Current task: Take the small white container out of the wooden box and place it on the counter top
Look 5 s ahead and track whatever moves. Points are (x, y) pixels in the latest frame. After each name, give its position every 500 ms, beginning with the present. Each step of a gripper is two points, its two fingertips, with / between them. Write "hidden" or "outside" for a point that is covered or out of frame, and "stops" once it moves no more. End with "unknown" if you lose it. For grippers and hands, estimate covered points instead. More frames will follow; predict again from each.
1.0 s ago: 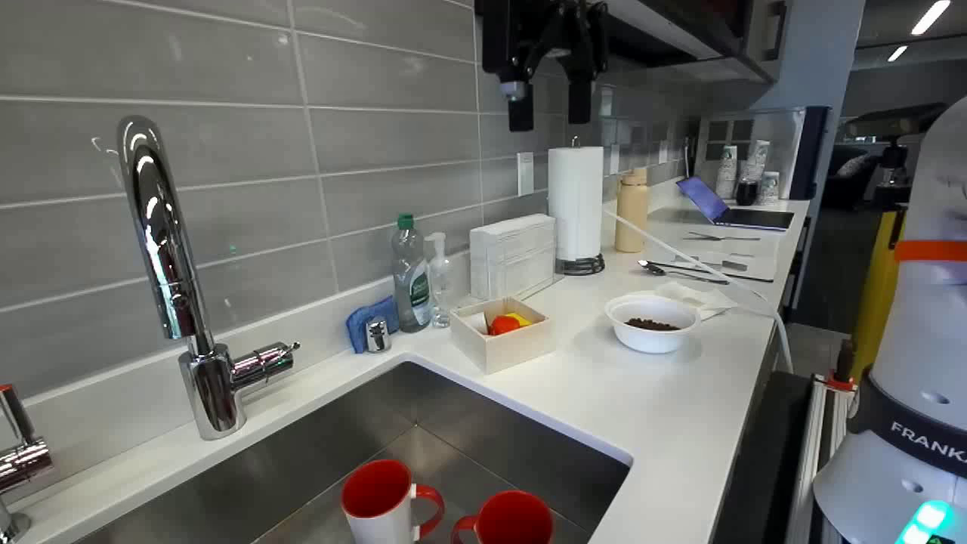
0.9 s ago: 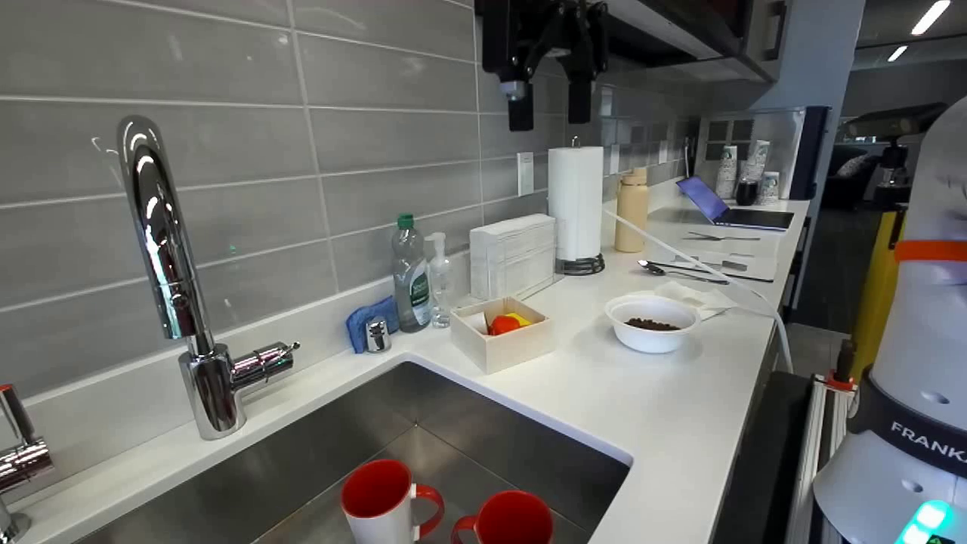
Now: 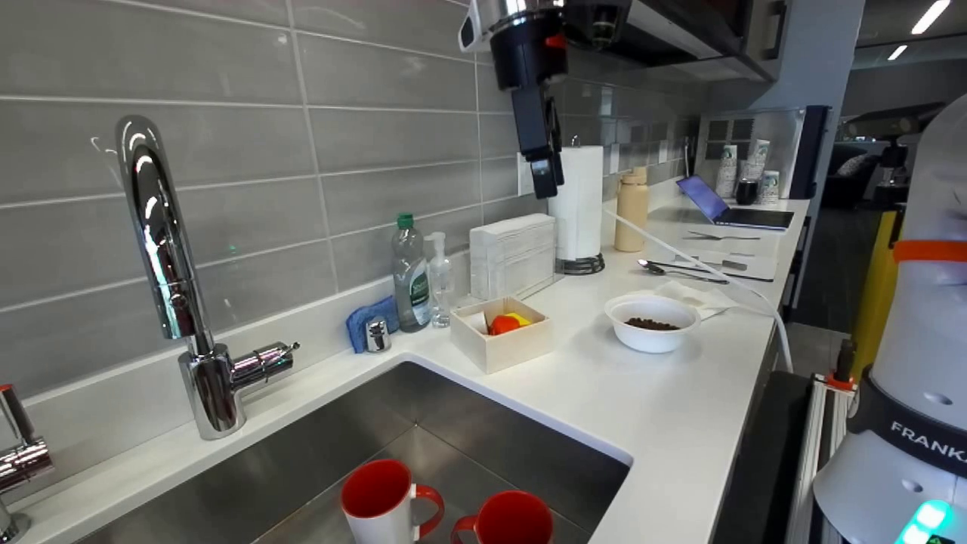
small white container: (474, 326) (474, 326) (474, 326) (474, 326) (474, 326) (475, 326) (476, 326) (470, 324) (469, 321) (468, 318) (479, 296)
gripper: (557, 185)/(549, 196) (524, 234)/(531, 254) (490, 263)/(491, 286) (475, 283)/(473, 306) (471, 297)/(469, 312) (474, 313)/(473, 320) (473, 315)/(472, 321) (475, 315)/(473, 331) (474, 323)/(473, 331) (471, 315)/(470, 323) (481, 296)/(479, 303)

